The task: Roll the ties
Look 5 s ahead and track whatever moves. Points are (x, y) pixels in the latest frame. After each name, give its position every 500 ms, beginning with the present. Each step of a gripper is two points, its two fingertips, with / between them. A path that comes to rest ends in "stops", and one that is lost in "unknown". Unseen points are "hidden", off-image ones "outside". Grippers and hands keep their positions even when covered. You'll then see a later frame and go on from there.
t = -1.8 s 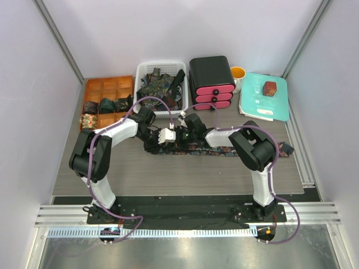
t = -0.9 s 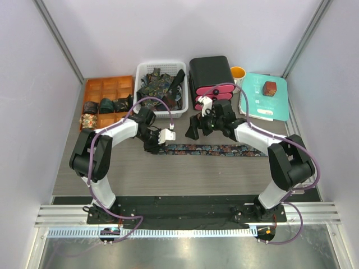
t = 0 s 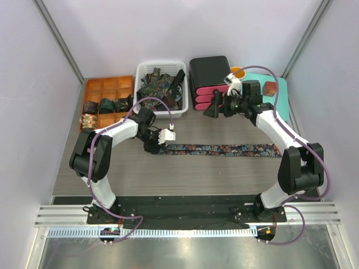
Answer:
robot's left gripper: (158, 148)/(158, 153) (158, 148)/(158, 153) (158, 148)/(158, 153) (157, 148)/(156, 152) (156, 149)/(156, 154) (156, 149)/(156, 154) (156, 149)/(156, 154) (156, 149)/(156, 154) (153, 146)/(153, 156) (151, 145)/(151, 154) (154, 147)/(153, 153)
robot's right gripper: (204, 114)/(216, 111) (191, 154)/(193, 137) (190, 156)/(189, 144) (190, 151)/(189, 146) (185, 146)/(189, 138) (170, 140)/(173, 141) (164, 146)/(167, 148) stops

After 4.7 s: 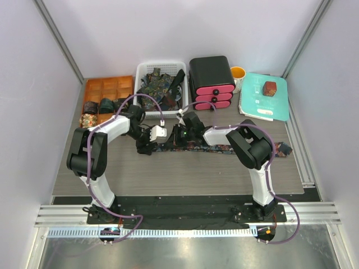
robot's left gripper: (152, 144)/(152, 155) (154, 147)/(153, 152) (151, 145)/(150, 154) (153, 143)/(153, 152) (160, 145)/(160, 150) (159, 141)/(159, 150) (152, 145)/(152, 152) (159, 143)/(159, 148) (163, 147)/(163, 151) stops
robot's right gripper: (165, 147)/(165, 147) (165, 145)/(165, 145) (166, 147)/(166, 147) (166, 146)/(166, 146) (165, 146)/(166, 146) (165, 146)/(166, 146) (165, 146)/(166, 146) (165, 146)/(166, 146) (165, 145)/(166, 145) (171, 140)/(173, 141) (170, 141)/(173, 144)

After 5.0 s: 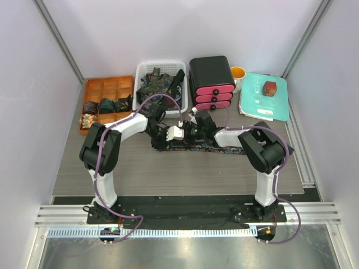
robot's left gripper: (165, 146)/(164, 150) (164, 146)/(164, 150) (164, 146)/(164, 150) (164, 146)/(164, 152) (158, 143)/(157, 153) (163, 140)/(163, 152) (168, 138)/(167, 151) (169, 138)/(167, 150) (171, 138)/(169, 149) (169, 144)/(168, 149) (168, 142)/(165, 152)

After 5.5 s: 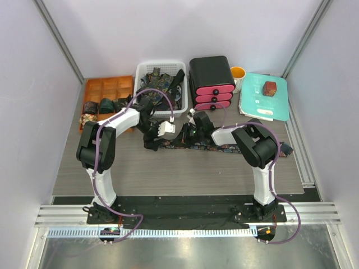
dark floral tie: (232, 147) (233, 147) (234, 147) (237, 147) (240, 148) (241, 148) (241, 148) (241, 148) (241, 148) (244, 148) (245, 149)
robot's left gripper: (158, 139)/(157, 150) (163, 138)/(163, 146) (170, 138)/(170, 143) (178, 139)/(177, 143) (179, 140)/(178, 144) (180, 141)/(179, 145) (180, 141)/(179, 146) (180, 141)/(179, 146) (178, 138)/(176, 149) (174, 131)/(174, 144) (182, 132)/(181, 145)
robot's right gripper: (173, 144)/(174, 144) (174, 143)/(175, 143) (175, 143)/(175, 143) (176, 142)/(177, 142) (180, 141)/(181, 142) (185, 136)/(188, 139) (182, 139)/(185, 142) (181, 140)/(182, 141) (185, 141)/(185, 141) (189, 141)/(189, 141) (190, 142)/(190, 142)

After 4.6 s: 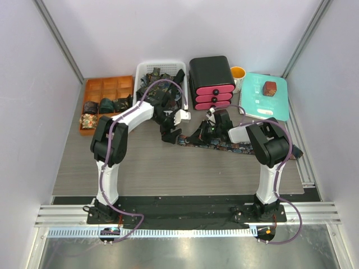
robot's left gripper: (175, 130)/(176, 143) (183, 133)/(182, 145) (184, 135)/(183, 147) (181, 141)/(180, 145) (175, 140)/(172, 149) (176, 136)/(176, 148) (183, 140)/(182, 144) (193, 141)/(192, 147) (192, 143)/(191, 147) stops
robot's right gripper: (189, 141)/(189, 141) (191, 142)/(191, 142) (192, 142)/(192, 142) (192, 142)/(192, 143) (192, 144)/(192, 144) (192, 144)/(192, 145) (192, 144)/(192, 145) (191, 144)/(191, 144) (191, 144)/(192, 145) (196, 140)/(199, 143) (193, 141)/(196, 144)

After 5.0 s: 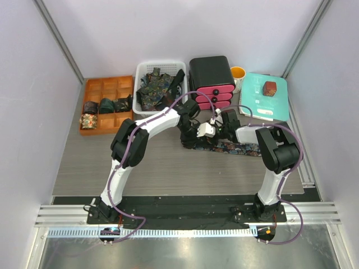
robot's left gripper: (192, 144)/(192, 149) (192, 143)/(191, 150) (182, 137)/(182, 150) (191, 137)/(192, 150) (190, 143)/(189, 148) (185, 145)/(185, 149) (185, 145)/(185, 149) (185, 145)/(185, 149) (185, 145)/(184, 149) (174, 135)/(177, 149) (187, 134)/(187, 148)

